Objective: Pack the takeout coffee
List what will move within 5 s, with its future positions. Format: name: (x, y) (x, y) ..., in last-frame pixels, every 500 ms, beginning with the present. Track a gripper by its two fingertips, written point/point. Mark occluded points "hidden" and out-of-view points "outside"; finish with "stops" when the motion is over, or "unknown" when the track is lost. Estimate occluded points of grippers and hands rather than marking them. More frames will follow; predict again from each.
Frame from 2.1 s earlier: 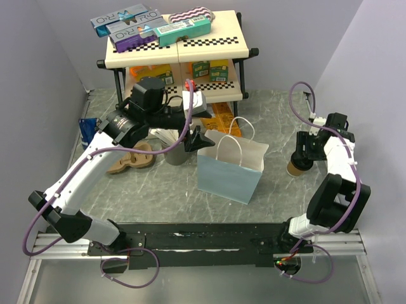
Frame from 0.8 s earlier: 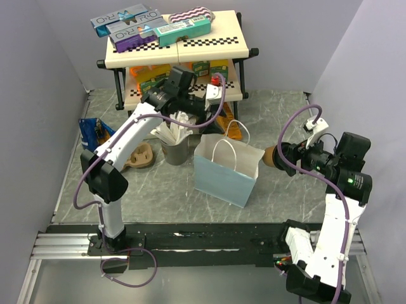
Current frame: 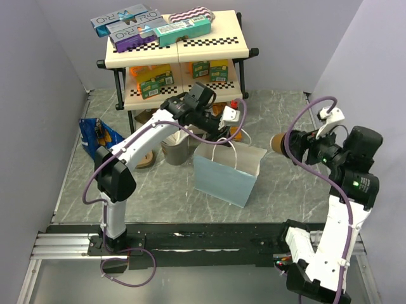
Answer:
brown coffee cup with black lid: (285, 144) (283, 126) (278, 133) (274, 140) (266, 140) (257, 142) (256, 143) (255, 141) (258, 139) (247, 143) (244, 148)
light blue paper bag: (228, 170) (231, 165) (238, 138) (239, 149) (238, 148) (236, 149) (233, 152) (233, 152) (234, 150) stops
robot's left gripper: (232, 143)/(231, 146) (231, 140)/(231, 140) (233, 119)/(233, 119) (234, 127)/(234, 127) (236, 129)/(236, 129) (233, 131)/(233, 131) (229, 135)/(229, 135) (229, 134)/(229, 134) (229, 133)/(229, 133) (230, 131)/(230, 131) (231, 129)/(231, 129)
robot's right gripper: (287, 146)/(306, 140) (286, 131)/(305, 120) (281, 140)/(299, 125) (276, 149)/(292, 132) (263, 151)/(275, 132) (257, 150)/(267, 132) (255, 151)/(265, 133) (254, 148)/(265, 131) (257, 145)/(269, 129) (249, 150)/(258, 132) (250, 158)/(257, 138)

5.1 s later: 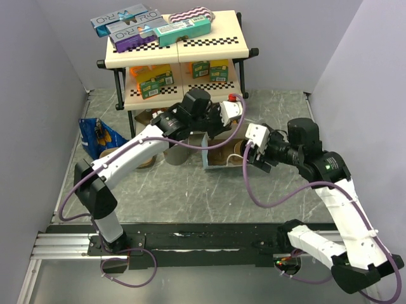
brown coffee cup with black lid: (244, 149) (239, 153) hidden hidden (237, 161) (236, 160) hidden hidden hidden hidden hidden
light blue paper bag: (233, 148) (232, 152) (232, 154) (230, 155) (231, 160) (232, 162) (231, 163) (231, 164) (232, 165) stops
robot's left gripper: (231, 128)/(231, 128) (230, 133)/(230, 133) (229, 132)/(229, 132) (228, 131)/(228, 131) (228, 139)/(228, 139) (228, 142)/(228, 142) (228, 143)/(228, 143) (227, 144)/(227, 144) (228, 144)/(228, 144) (229, 148)/(229, 148) (226, 145)/(226, 145)
robot's right gripper: (250, 158)/(257, 139) (243, 158)/(248, 138) (239, 163)/(242, 144) (240, 178)/(241, 158) (241, 175)/(241, 157) (237, 175)/(237, 156) (240, 170)/(241, 151) (242, 169)/(241, 151) (245, 172)/(244, 155) (245, 173)/(244, 156) (242, 171)/(240, 154)

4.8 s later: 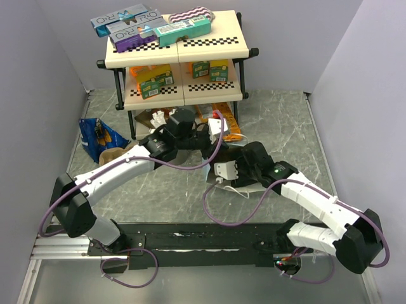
robot's left gripper: (229, 147)/(229, 147) (225, 144)/(225, 144) (226, 137)/(228, 150) (216, 142)/(222, 155) (207, 147)/(215, 159) (208, 152)/(214, 162) stops
robot's right gripper: (243, 172)/(241, 155) (243, 169)/(241, 152) (242, 170)/(242, 153) (242, 170)/(244, 153) (246, 172)/(248, 155) (248, 172)/(251, 155) (247, 168)/(250, 151) (248, 168)/(252, 151) (250, 170)/(253, 153) (248, 176)/(252, 154) (249, 173)/(254, 152)

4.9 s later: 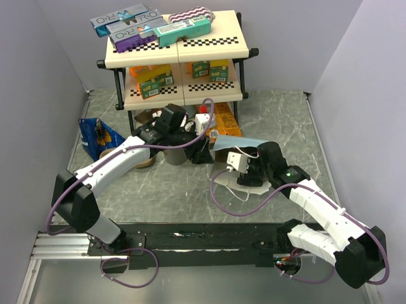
light blue paper bag: (239, 163) (239, 162) (239, 161) (239, 160) (238, 160) (238, 159) (238, 160) (237, 159) (236, 157) (235, 155) (235, 154)
robot's left gripper: (209, 153)/(213, 161) (210, 155)/(214, 162) (216, 155)/(216, 155) (216, 153)/(216, 153) (214, 155)/(214, 155) (212, 154)/(212, 154) (212, 154)/(212, 154) stops
robot's right gripper: (249, 174)/(254, 153) (249, 172)/(255, 151) (248, 172)/(254, 151) (247, 170)/(253, 148) (246, 172)/(252, 150) (244, 168)/(251, 146) (243, 166)/(247, 155) (245, 164)/(246, 160) (247, 157)/(248, 154) (248, 154)/(250, 148) (246, 158)/(251, 146)

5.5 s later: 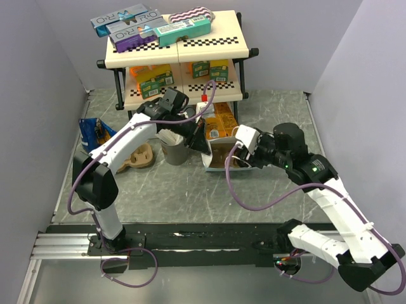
light blue paper bag: (235, 153) (237, 152) (237, 151) (237, 151) (237, 150) (238, 149) (239, 164) (239, 167) stops
robot's left gripper: (211, 154)/(211, 154) (211, 153)/(211, 153) (212, 152)/(212, 152) (212, 152)/(212, 152) (212, 150)/(212, 150) (209, 139)/(211, 145) (204, 126)/(209, 135) (196, 113)/(202, 127) (170, 106)/(180, 117) (166, 110)/(174, 117) (165, 111)/(173, 116)
robot's right gripper: (246, 154)/(252, 140) (252, 160)/(261, 140) (255, 177)/(263, 151) (251, 180)/(257, 154) (245, 172)/(247, 153) (243, 161)/(243, 160) (247, 161)/(247, 161) (247, 175)/(251, 152) (257, 126)/(279, 106) (256, 134)/(278, 122) (253, 134)/(274, 122)

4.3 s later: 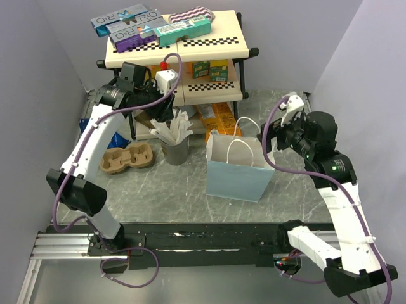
white wrapped straw: (173, 136) (173, 136) (173, 136) (173, 136) (173, 136) (173, 136) (173, 134) (172, 129) (171, 122) (171, 103) (183, 94)
robot's left gripper: (167, 111)/(174, 117) (165, 113)/(173, 119) (167, 110)/(174, 115) (170, 110)/(174, 113) (167, 111)/(170, 114) (168, 111)/(172, 113) (170, 112)/(172, 114) (172, 112)/(172, 112) (164, 99)/(164, 99) (162, 84)/(162, 84) (163, 69)/(163, 69)
robot's right gripper: (258, 134)/(280, 123) (254, 134)/(275, 122) (251, 134)/(272, 122) (251, 134)/(272, 122) (251, 134)/(272, 122) (251, 134)/(271, 122) (251, 134)/(271, 121) (251, 134)/(271, 121) (246, 136)/(264, 121) (243, 132)/(260, 116) (252, 118)/(273, 105)

